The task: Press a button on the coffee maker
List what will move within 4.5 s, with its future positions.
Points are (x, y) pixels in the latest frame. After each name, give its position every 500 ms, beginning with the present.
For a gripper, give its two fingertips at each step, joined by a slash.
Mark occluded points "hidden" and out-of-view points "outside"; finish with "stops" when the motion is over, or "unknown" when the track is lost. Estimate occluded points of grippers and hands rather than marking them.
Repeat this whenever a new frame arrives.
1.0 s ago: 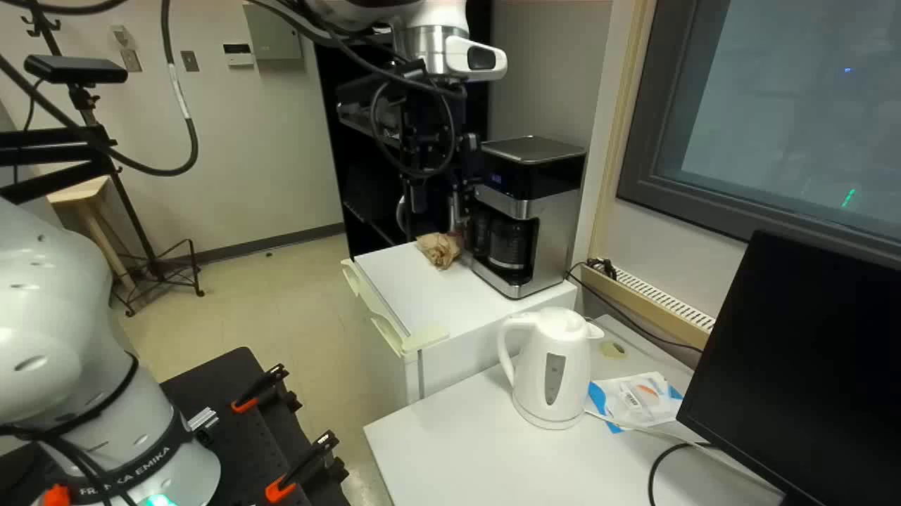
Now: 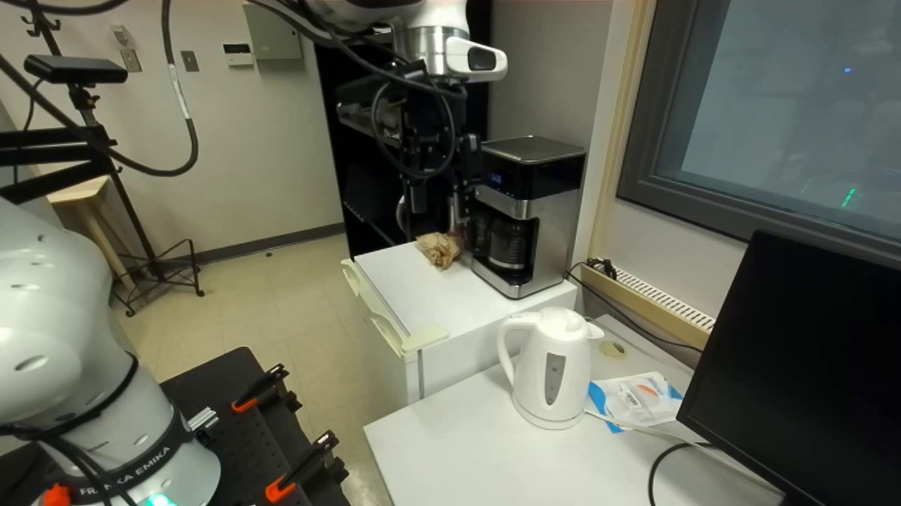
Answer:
gripper: (464, 221)/(425, 214) (481, 243)/(438, 237) (489, 255)/(459, 257) (496, 243)/(493, 244) (498, 230)/(498, 230) (496, 221)/(495, 221) (502, 212)/(502, 213) (508, 208)/(508, 208) (509, 210)/(508, 210) (497, 212)/(497, 212)

